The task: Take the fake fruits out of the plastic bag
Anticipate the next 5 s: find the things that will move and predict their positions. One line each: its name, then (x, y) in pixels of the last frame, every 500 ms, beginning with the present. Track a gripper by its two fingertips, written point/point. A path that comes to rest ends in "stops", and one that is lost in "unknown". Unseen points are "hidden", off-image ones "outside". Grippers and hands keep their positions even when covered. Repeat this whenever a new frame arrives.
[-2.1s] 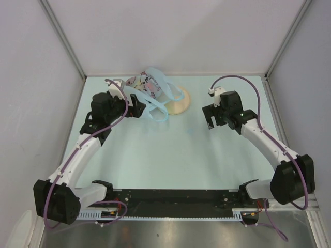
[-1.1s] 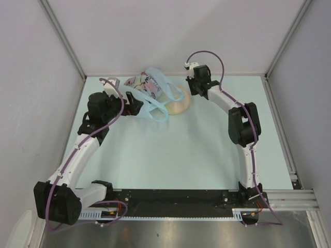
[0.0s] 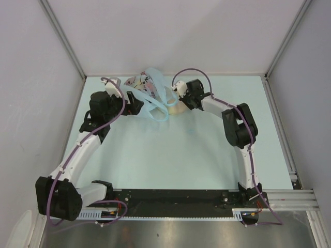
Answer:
light blue plastic bag: (146, 93) (144, 94) (145, 93) (145, 93) (145, 93) (144, 93) (147, 91) (177, 77) (190, 92) (191, 92) (189, 88)
round beige plate: (174, 100) (182, 106) (197, 137) (202, 145) stops
orange-red fake tomato: hidden hidden hidden hidden (127, 103) (127, 103) (130, 103) (150, 106) (163, 110) (162, 109) (162, 106)
robot's left gripper: (128, 101)/(143, 102) (128, 98)/(143, 98) (128, 103)/(143, 103) (137, 116)/(151, 121) (152, 118)/(161, 133) (158, 117)/(162, 129) (149, 116)/(149, 116) (151, 46)/(151, 46) (179, 96)/(185, 105) (200, 120)/(203, 133) (208, 127)/(208, 127)
robot's right gripper: (188, 105)/(188, 105) (190, 118)/(190, 118) (201, 153)/(201, 153) (201, 153)/(202, 151) (188, 106)/(197, 93) (174, 113)/(178, 98) (171, 94)/(171, 94) (213, 36)/(213, 36) (224, 66)/(224, 66) (222, 69)/(222, 69) (224, 69)/(224, 69)

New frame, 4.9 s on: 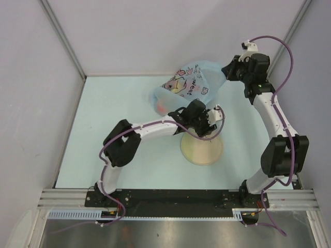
light blue plastic bag: (190, 91) (187, 78) (192, 95) (181, 84) (188, 69) (190, 91) (186, 91) (189, 97) (181, 101) (185, 96) (184, 94)
yellow fake bananas: hidden (175, 94) (182, 101) (177, 103) (178, 87) hidden (179, 96) (177, 101) hidden hidden (175, 97)
orange-red fake tomato: (162, 108) (161, 98) (158, 105) (158, 102) (160, 83) hidden (164, 94) (162, 98) (162, 108) (163, 104) (162, 102)
bright red fake fruit: hidden hidden (195, 109) (194, 105) (194, 90) hidden (192, 97) hidden hidden hidden hidden
robot's left gripper: (208, 125)/(211, 133) (193, 65)/(193, 65) (173, 81)/(173, 81) (164, 53)/(164, 53) (165, 43)/(165, 43) (172, 116)/(172, 116) (173, 105)/(173, 105) (168, 107)/(168, 107) (160, 111)/(160, 111) (160, 116)/(160, 116) (159, 107)/(159, 107)
robot's right gripper: (223, 69)/(223, 69) (231, 57)/(231, 57) (232, 68)/(232, 68) (217, 44)/(217, 44) (232, 34)/(232, 34) (219, 93)/(230, 89) (194, 93)/(202, 87) (187, 105)/(189, 103) (186, 115)/(192, 110) (192, 80)/(201, 76) (178, 98)/(181, 95)

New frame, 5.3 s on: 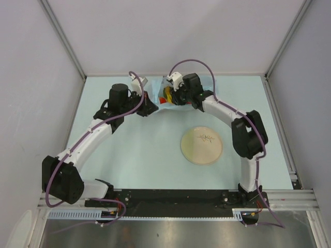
yellow fake bananas: (175, 97) (175, 97) (175, 94) (181, 95) (203, 121) (211, 133) (211, 132) (210, 135) (210, 135) stops
robot's left gripper: (158, 107)/(158, 107) (157, 112)/(157, 112) (154, 119)/(154, 119) (155, 113)/(155, 113) (153, 106)/(153, 106) (152, 107)/(152, 107) (151, 109)/(151, 109) (147, 109)/(147, 109) stops
robot's right gripper: (173, 101)/(175, 99) (165, 97)/(172, 93) (170, 96)/(170, 95) (163, 95)/(164, 94) (200, 141)/(199, 140) (218, 149)/(217, 148) (218, 145)/(217, 144) (217, 147)/(216, 146) (217, 147)/(216, 146) (213, 150)/(211, 149) (217, 149)/(215, 148)

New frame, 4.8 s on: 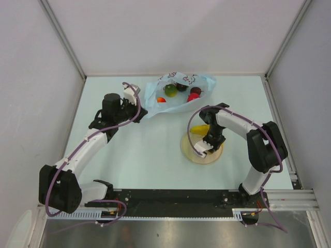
light blue plastic bag: (178, 94) (178, 94) (178, 94) (175, 99) (172, 103) (169, 106) (167, 106) (165, 104) stops
orange-red fake tomato: (161, 102) (161, 102) (161, 102) (160, 102) (158, 103) (156, 105) (156, 105) (160, 107) (161, 104) (169, 112) (187, 136)
green fake lime: (171, 90) (171, 90) (171, 90) (170, 92) hidden hidden hidden hidden hidden hidden (167, 98)
bright red fake fruit: (193, 98) (193, 98) (193, 98) hidden (188, 104) hidden hidden hidden (185, 108) hidden hidden
robot's left gripper: (147, 111)/(147, 111) (148, 111)/(148, 111) (148, 112)/(148, 112) (147, 116)/(147, 116) (139, 118)/(139, 118) (141, 125)/(141, 125) (141, 125)/(141, 125) (142, 122)/(142, 122) (142, 117)/(142, 117) stops
robot's right gripper: (216, 149)/(215, 148) (215, 150)/(214, 149) (217, 147)/(206, 137) (175, 99)/(175, 98) (156, 119)/(156, 118) (151, 106)/(161, 99) (149, 102)/(160, 98) (153, 104)/(163, 99) (155, 104)/(164, 98) (170, 125)/(174, 114) (190, 145)/(193, 136)

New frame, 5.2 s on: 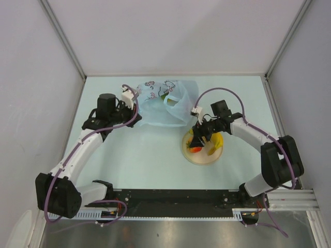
orange-red fake tomato: (194, 145) (190, 144) (188, 141) (189, 141) (189, 147) (188, 151) (189, 152) (191, 152) (195, 153) (198, 154) (201, 154)
robot's right gripper: (190, 146)/(193, 138) (185, 144)/(189, 138) (183, 139)/(188, 134) (185, 140)/(189, 134) (187, 142)/(193, 133) (183, 150)/(186, 135) (180, 156)/(180, 148) (180, 152)/(180, 152) (192, 143)/(192, 143) (188, 154)/(190, 142) (198, 165)/(195, 148)

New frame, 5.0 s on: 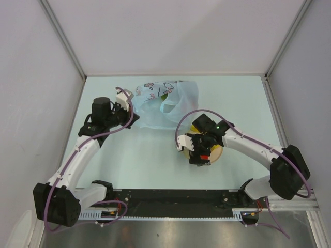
light blue plastic bag: (166, 104) (165, 104) (165, 105) (165, 105) (164, 104) (164, 104) (164, 104) (160, 112) (155, 117) (153, 116) (154, 114)
orange-red fake tomato: (201, 154) (200, 151) (194, 136) (189, 134) (188, 138) (191, 139) (190, 138) stops
green fake lime: (165, 97) (165, 97) (164, 97) (164, 97) (163, 97) (163, 97) hidden (149, 116) (150, 116) (152, 115) (154, 113)
robot's left gripper: (139, 116)/(139, 116) (137, 116)/(137, 116) (138, 118)/(138, 118) (133, 113)/(133, 113) (133, 113)/(133, 113) (135, 113)/(135, 113) (136, 111)/(136, 111) (123, 114)/(123, 114) (129, 126)/(129, 126) (130, 128)/(130, 128) (128, 124)/(128, 124)
robot's right gripper: (198, 165)/(195, 148) (198, 162)/(195, 150) (189, 134)/(193, 123) (184, 138)/(189, 127) (181, 139)/(188, 128) (181, 138)/(187, 126) (152, 111)/(155, 107) (157, 120)/(165, 110) (149, 119)/(159, 106) (144, 114)/(154, 104) (148, 118)/(156, 109)

